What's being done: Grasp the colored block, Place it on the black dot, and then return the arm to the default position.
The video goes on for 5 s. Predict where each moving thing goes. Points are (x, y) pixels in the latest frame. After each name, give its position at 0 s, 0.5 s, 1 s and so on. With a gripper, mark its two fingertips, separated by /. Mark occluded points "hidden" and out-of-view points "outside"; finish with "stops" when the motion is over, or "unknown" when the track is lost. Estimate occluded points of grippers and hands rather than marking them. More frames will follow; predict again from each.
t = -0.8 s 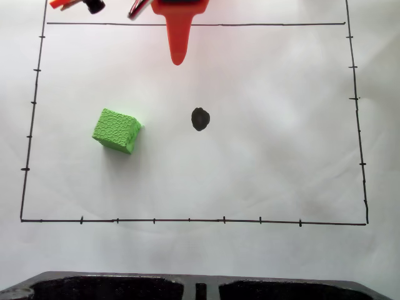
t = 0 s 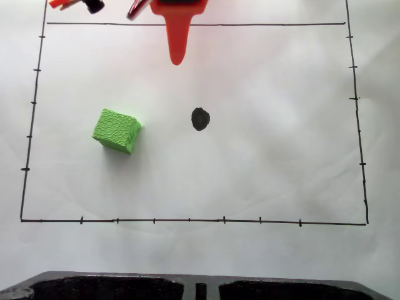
green textured block: (118, 131) (118, 131) (118, 131) (118, 131) (118, 131) (118, 131) (118, 131) (118, 131) (118, 131) (122, 118) (167, 117)
orange robot gripper: (177, 64)/(177, 61) (167, 66)/(167, 62) (138, 70)/(140, 67) (111, 90)/(118, 84) (92, 122)/(113, 94) (80, 149)/(115, 97) (91, 161)/(123, 106) (105, 162)/(128, 112) (106, 153)/(122, 114) (114, 137)/(126, 104) (163, 136)/(168, 102)

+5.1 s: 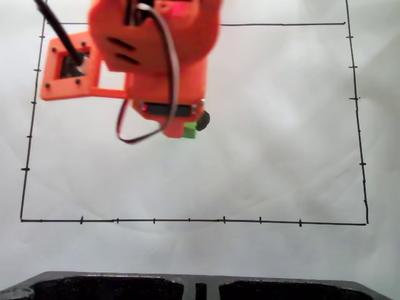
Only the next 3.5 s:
green textured block: (177, 117) (203, 115) (199, 114) stops
orange robot gripper: (175, 137)/(178, 102) (204, 137)/(202, 102) (199, 138)/(197, 102) (200, 157)/(196, 100) (206, 158)/(195, 86) (181, 56)/(185, 49) (184, 47)/(186, 44) (186, 56)/(188, 53)

